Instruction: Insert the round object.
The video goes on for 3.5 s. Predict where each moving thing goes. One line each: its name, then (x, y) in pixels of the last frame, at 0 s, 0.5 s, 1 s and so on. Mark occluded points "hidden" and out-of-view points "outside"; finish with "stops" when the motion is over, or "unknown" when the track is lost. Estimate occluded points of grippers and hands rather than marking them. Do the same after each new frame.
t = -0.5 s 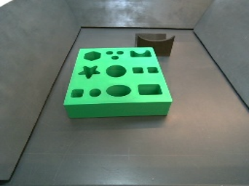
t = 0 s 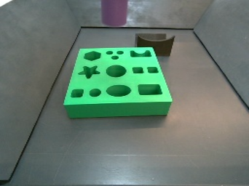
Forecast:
purple cylinder: (114, 0) (114, 17) (114, 35) (113, 52) (116, 53) (116, 53) (115, 53) (114, 52)

